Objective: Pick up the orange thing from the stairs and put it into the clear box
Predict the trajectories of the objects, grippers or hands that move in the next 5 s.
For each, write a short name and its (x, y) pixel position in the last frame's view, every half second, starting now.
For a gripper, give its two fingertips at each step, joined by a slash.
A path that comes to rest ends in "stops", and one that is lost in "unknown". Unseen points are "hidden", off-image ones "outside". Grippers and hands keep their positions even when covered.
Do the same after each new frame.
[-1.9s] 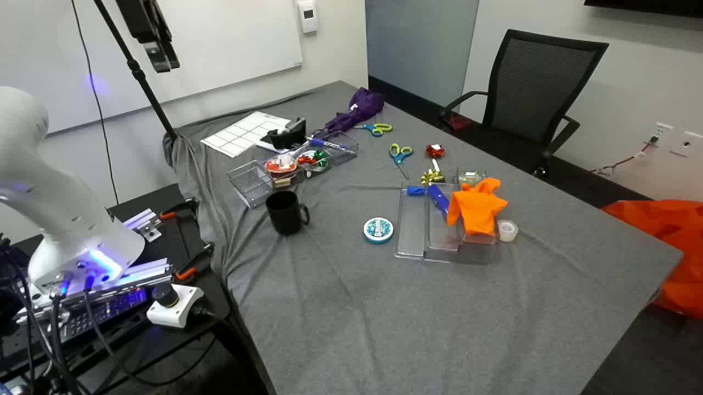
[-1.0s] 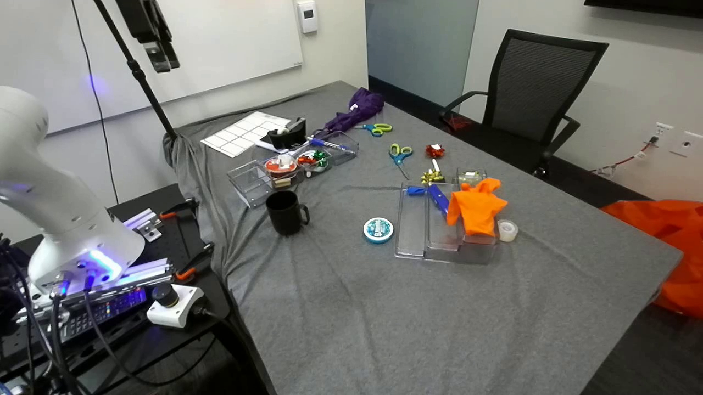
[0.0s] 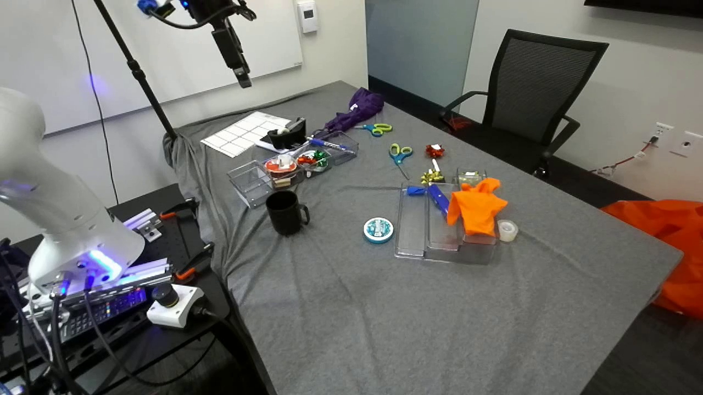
gripper: (248, 84)/(246, 72) (277, 93)/(275, 73) (307, 100)/(308, 76) (315, 104)/(316, 80) (317, 101)/(319, 76) (366, 106)/(372, 76) (421, 140)/(431, 110) (442, 173)/(453, 145) (443, 175)/(453, 147) (438, 193)/(449, 170) (445, 207)/(455, 184)

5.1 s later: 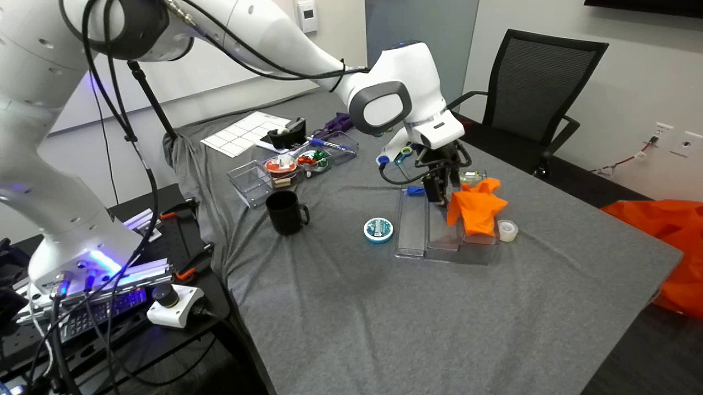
orange cloth: (477, 211) (478, 212) (479, 213) (483, 211) (459, 181) (425, 164) (394, 171) (374, 170) (323, 166) (272, 163) (234, 162)
gripper: (446, 209)/(456, 186) (455, 217)/(462, 202) (462, 213)/(463, 211) (466, 204)/(466, 204) (458, 164)/(459, 163) (412, 154)/(412, 154) (381, 165)/(381, 165) (369, 165)/(369, 164) (316, 160)/(316, 160) (261, 153)/(261, 153) (227, 154)/(227, 154)

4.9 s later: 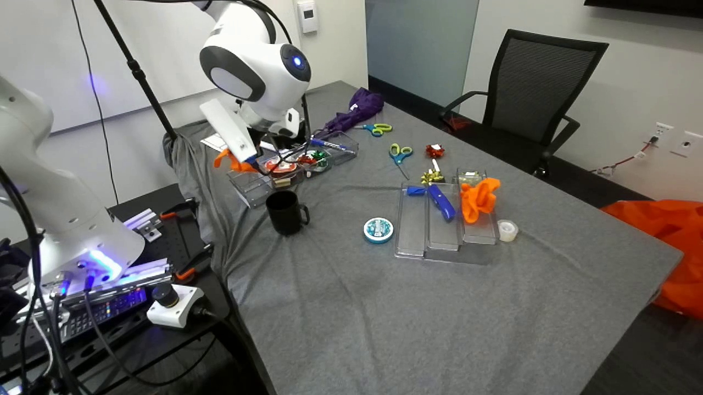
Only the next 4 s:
orange cloth: (237, 160) (227, 166) (242, 176) (246, 180) (248, 183) (246, 181) stops
gripper: (234, 153)/(233, 153) (222, 160)/(221, 160) (236, 169)/(235, 168) (248, 180)/(248, 180) (251, 185)/(251, 185) (252, 192)/(246, 180) (249, 193)/(234, 170) (238, 185)/(221, 161) unknown

